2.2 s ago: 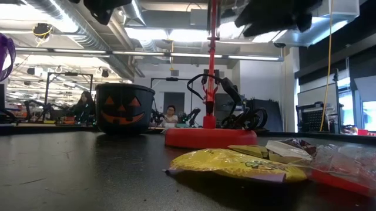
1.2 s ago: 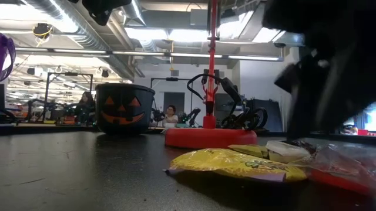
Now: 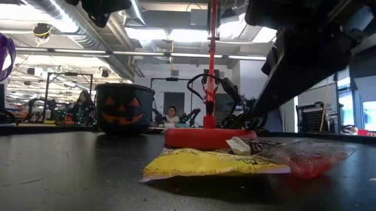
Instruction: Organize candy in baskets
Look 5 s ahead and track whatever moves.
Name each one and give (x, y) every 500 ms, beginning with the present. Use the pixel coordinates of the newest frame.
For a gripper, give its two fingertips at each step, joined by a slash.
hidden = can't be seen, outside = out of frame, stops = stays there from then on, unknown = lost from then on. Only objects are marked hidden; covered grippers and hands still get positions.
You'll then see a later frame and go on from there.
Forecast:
dark brown and white wrapped chocolate: (255, 147) (254, 147) (245, 135) (207, 72) (155, 18) (143, 17) (142, 21) (136, 29) (130, 37) (122, 45) hidden
right gripper: (249, 116)/(255, 115) (252, 135)/(259, 135) (245, 137)/(253, 139) (204, 73)/(209, 75) (150, 21)/(153, 22) (143, 20)/(145, 17) (145, 25)/(144, 18) (147, 30)/(141, 19) (150, 36)/(137, 20) (152, 38)/(136, 21) (160, 45)/(148, 32)
left gripper: (130, 5)/(126, 0) (131, 7)/(127, 2) (131, 13)/(127, 6) (134, 33)/(127, 19) (125, 2)/(120, 0) (144, 8)/(140, 4) (156, 29)/(152, 20) (147, 36)/(144, 29) (138, 44)/(135, 39) (129, 52)/(125, 48) (121, 55)/(117, 30)

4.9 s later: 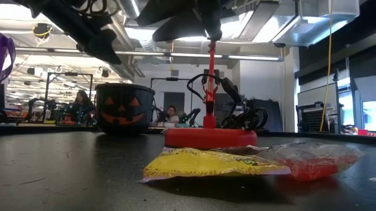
red candy in clear wrapper: (309, 161) (309, 161) (309, 161) (309, 161) (309, 161) (298, 161) (298, 86) hidden hidden hidden hidden
right gripper: (153, 39)/(138, 23) (189, 69)/(187, 65) (219, 91)/(224, 91) (253, 108)/(268, 105) (294, 125)/(336, 115) (298, 164)/(327, 180) (294, 89)/(304, 94) outside outside outside outside
left gripper: (120, 63)/(115, 35) (127, 21)/(122, 10) outside outside outside outside outside outside outside outside outside

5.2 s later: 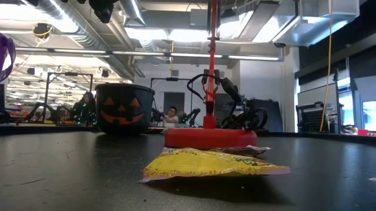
right gripper: outside outside outside outside outside outside outside outside (225, 65)/(250, 48) (210, 135)/(241, 133) (205, 155)/(237, 163)

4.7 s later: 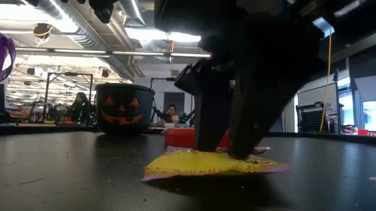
yellow candy packet: (214, 165) (212, 165) (205, 159) (207, 140) (203, 72) (194, 20) (190, 10) (186, 11) (182, 11) (169, 7) (162, 9)
right gripper: (204, 154)/(238, 158) (206, 155)/(236, 165) (209, 155)/(218, 163) (211, 138)/(218, 145) (206, 67)/(211, 70) (193, 11)/(199, 14) (189, 1)/(195, 3) (188, 1)/(193, 3) (186, 2)/(192, 4) (173, 0)/(178, 0) (166, 1)/(172, 0)
left gripper: outside outside outside outside outside (128, 8)/(115, 0) (137, 12)/(124, 0) (149, 17)/(135, 0) (161, 22)/(147, 0) (165, 29)/(149, 0) (161, 24)/(149, 2)

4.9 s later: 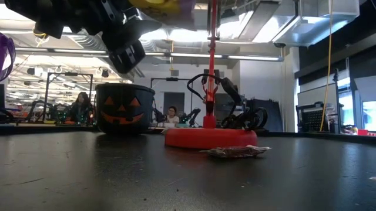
yellow candy packet: (161, 8) (166, 15) (147, 24) (85, 16) (31, 6) hidden hidden hidden hidden hidden hidden
right gripper: (164, 0)/(170, 0) (172, 4)/(176, 2) (224, 36)/(256, 19) (236, 48)/(280, 22) (227, 46)/(271, 19) outside outside outside outside outside outside
left gripper: (162, 25)/(148, 0) (157, 21)/(154, 11) (138, 28)/(136, 20) (78, 19)/(77, 12) (26, 7)/(25, 0) outside outside outside outside outside outside

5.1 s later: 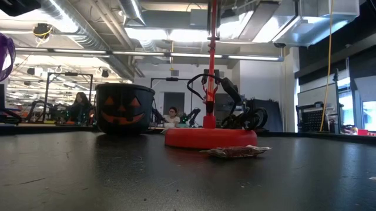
right gripper: outside outside outside outside outside outside (149, 40)/(138, 2) outside outside (176, 11)/(183, 0) (179, 14)/(188, 2)

